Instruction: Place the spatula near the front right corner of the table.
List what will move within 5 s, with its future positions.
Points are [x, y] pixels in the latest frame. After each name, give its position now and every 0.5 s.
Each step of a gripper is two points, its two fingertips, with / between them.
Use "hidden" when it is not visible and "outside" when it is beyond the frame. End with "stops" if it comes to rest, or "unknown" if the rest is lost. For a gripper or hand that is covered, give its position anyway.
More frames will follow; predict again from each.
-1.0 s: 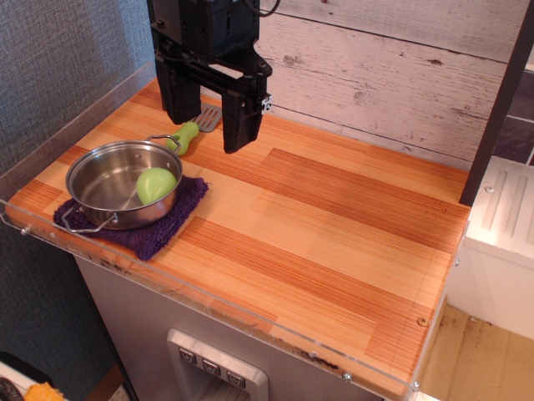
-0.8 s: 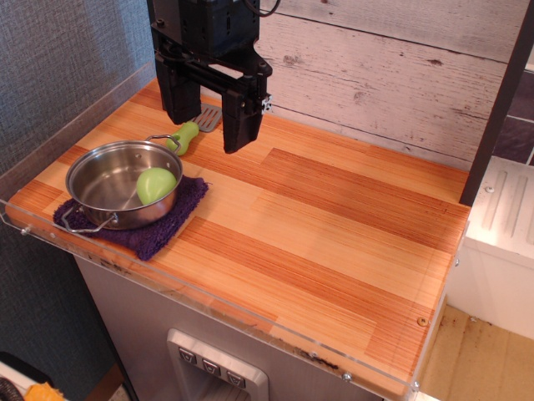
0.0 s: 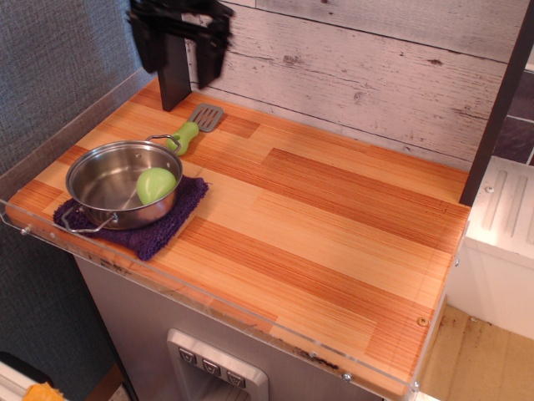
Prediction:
grey spatula with green handle: [194, 129] [194, 129] [194, 129] [194, 129] [194, 129] [195, 124] [197, 100] [255, 111] [272, 221] [312, 272] [340, 277]
black robot gripper: [154, 72]/[205, 86] [131, 87]/[181, 100] [121, 117]/[171, 128] [140, 127]/[190, 136] [158, 145]/[203, 154] [170, 137]/[202, 146] [174, 117]/[199, 123] [234, 129]/[260, 137] [247, 240]/[279, 256] [285, 296]/[317, 312] [313, 297]/[345, 314]

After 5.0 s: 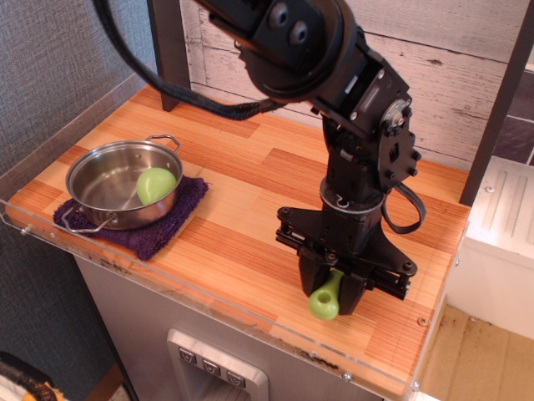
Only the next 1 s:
grey spatula with green handle: [340, 277] [347, 289] [349, 292]
black robot gripper: [313, 297]/[345, 314] [288, 238]/[348, 267] [219, 170]/[283, 195]

